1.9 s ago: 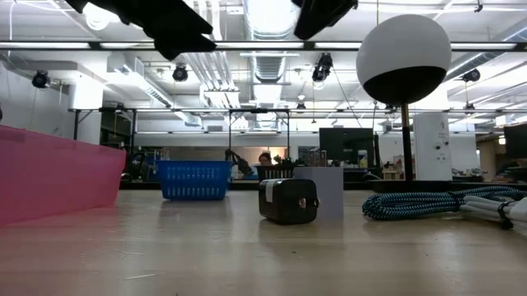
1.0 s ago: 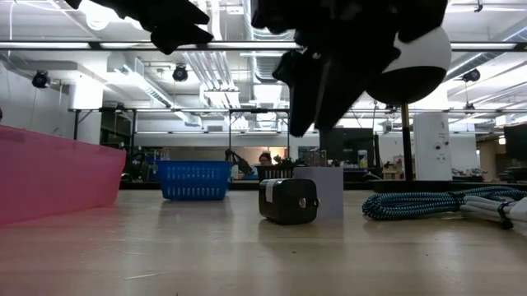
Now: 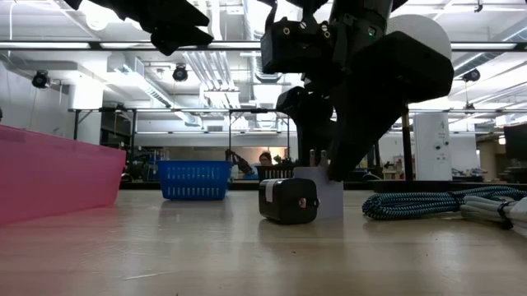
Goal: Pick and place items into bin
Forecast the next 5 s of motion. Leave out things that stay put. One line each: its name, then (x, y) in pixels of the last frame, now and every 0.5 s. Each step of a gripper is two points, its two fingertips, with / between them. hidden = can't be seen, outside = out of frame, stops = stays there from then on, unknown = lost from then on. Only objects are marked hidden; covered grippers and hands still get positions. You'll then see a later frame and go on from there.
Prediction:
white plug adapter: (319, 192) (319, 192) (322, 192) (312, 156) (283, 136) (285, 142) (291, 152) (295, 163) hidden hidden hidden
left gripper: (214, 39)/(210, 22) (214, 39)/(210, 22) (215, 42)/(212, 25) (215, 42)/(212, 25) (213, 38)/(209, 20) (208, 44)/(203, 26) (205, 48)/(201, 31) stops
right gripper: (307, 178)/(335, 181) (311, 183)/(338, 187) (322, 183)/(336, 186) (313, 149)/(317, 150) (282, 131)/(286, 132) (285, 138)/(288, 139) (292, 147)/(295, 149) (297, 157)/(301, 158) (295, 150)/(299, 152) (288, 134)/(293, 136) (270, 76)/(259, 64)

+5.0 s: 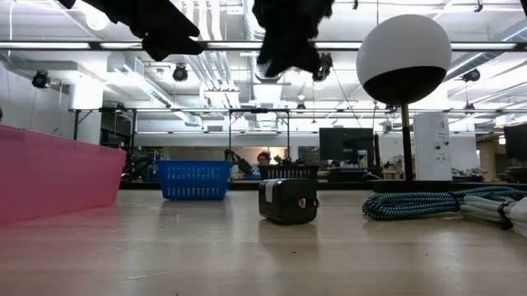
black plug adapter: (288, 201) (288, 201) (288, 201) (288, 201) (288, 201) (288, 201) (290, 201) (283, 185) (275, 170) (268, 136) (277, 133)
left gripper: (204, 49)/(200, 32) (202, 41)/(197, 22) (201, 36)/(194, 16) (200, 37)/(194, 16) (200, 37)/(194, 16) (200, 37)/(194, 16) (200, 37)/(194, 16) (200, 37)/(194, 16) (200, 37)/(194, 16) (197, 43)/(189, 23) (194, 43)/(186, 23)
right gripper: (270, 76)/(259, 64) (289, 43)/(273, 47) (300, 48)/(274, 56) (300, 112)/(256, 106) (300, 175)/(238, 155) (305, 187)/(249, 175) (319, 203)/(273, 196) (306, 186)/(268, 181) (293, 169)/(264, 167) (280, 136)/(260, 133) (287, 134)/(270, 131)

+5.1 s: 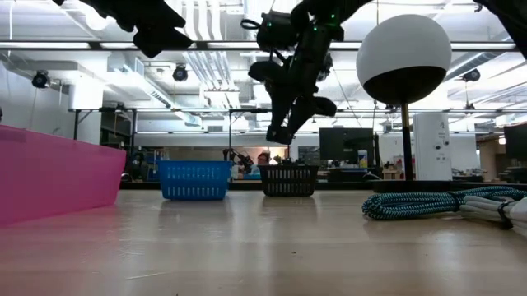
black plug adapter: (279, 135) (282, 154) hidden hidden hidden hidden hidden hidden hidden hidden hidden
right gripper: (289, 136)/(273, 133) (289, 155)/(283, 155) (288, 155)/(284, 156) (287, 155)/(284, 156) (309, 103)/(305, 105) (344, 67)/(340, 70) (436, 95)/(433, 96) (525, 123)/(525, 123) (525, 172)/(525, 175) (525, 205)/(525, 210) (525, 212)/(525, 216)

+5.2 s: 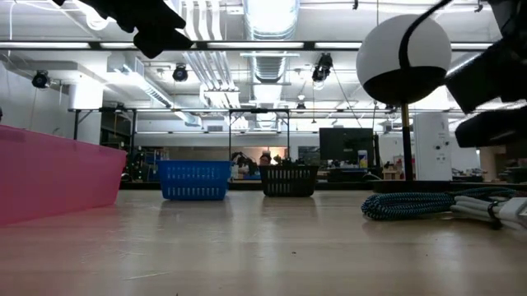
red cable bundle: hidden (380, 87) (273, 60) (226, 26) (221, 18) (221, 18) (204, 27) (160, 50) (121, 81) (85, 117) hidden
left gripper: (194, 43)/(186, 23) (196, 37)/(190, 16) (205, 12)/(195, 0) (209, 0)/(201, 0) (223, 0)/(216, 0) (223, 0)/(219, 0) (209, 8)/(205, 7) (171, 27)/(167, 23) (136, 66)/(131, 62) (102, 119)/(97, 117) (89, 135)/(82, 134)
right gripper: (525, 215)/(525, 218) (408, 116)/(416, 123) (256, 47)/(262, 58) (218, 17)/(221, 23) (212, 7)/(215, 15) (211, 5)/(215, 15) (213, 14)/(218, 26) (217, 39)/(225, 51) (237, 71)/(245, 82) (266, 110)/(273, 116) (295, 129)/(302, 135)

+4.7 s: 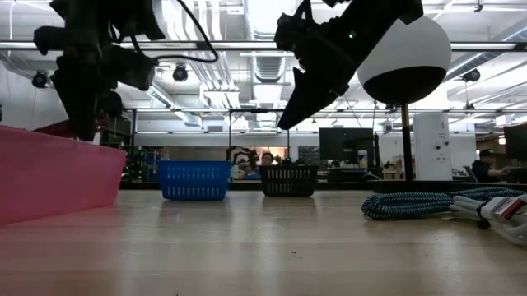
white cable bundle: (494, 216) (494, 216) (494, 216) (494, 216) (494, 216) (499, 216) (402, 157) (265, 56) (221, 2) hidden hidden
left gripper: (89, 140)/(83, 139) (89, 131)/(81, 131) (88, 123)/(79, 123) (117, 81)/(93, 82) (138, 81)/(112, 83) (145, 83)/(115, 85) (159, 71)/(138, 64) (192, 31)/(186, 19) (214, 0)/(207, 0) (219, 0)/(214, 0) (225, 0)/(221, 0)
right gripper: (278, 125)/(284, 129) (306, 132)/(313, 138) (334, 138)/(343, 147) (436, 155)/(515, 158) (459, 179)/(525, 181) (458, 213)/(511, 211) (402, 153)/(424, 158) (269, 59)/(279, 67) (214, 0)/(218, 3) (216, 0)/(220, 0) (216, 0)/(222, 0)

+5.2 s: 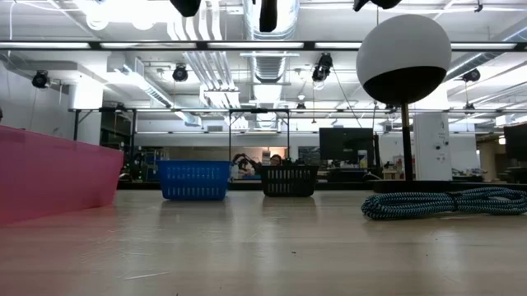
white cable bundle: hidden hidden (86, 80) (63, 99) (40, 118) hidden hidden hidden hidden hidden hidden
blue and black braided cable: (445, 203) (445, 203) (445, 203) (445, 203) (445, 203) (445, 203) (445, 203) (445, 203) (445, 204) (440, 199) (304, 83)
left gripper: (227, 0)/(224, 0) (193, 0)/(189, 0) (134, 47)/(127, 45) (80, 102)/(72, 102) (62, 126)/(54, 127) (79, 118)/(68, 118) (103, 95)/(86, 99) (127, 72)/(104, 80) (142, 58)/(115, 68) (142, 58)/(115, 68) (165, 41)/(154, 20)
right gripper: (216, 0)/(222, 0) (215, 13)/(222, 27) (227, 37)/(234, 55) (236, 50)/(242, 67) (237, 51)/(243, 68) (267, 72)/(276, 85) (339, 118)/(358, 124) (411, 163)/(440, 163) (456, 198)/(494, 197) (462, 199)/(482, 201) (327, 96)/(337, 103)

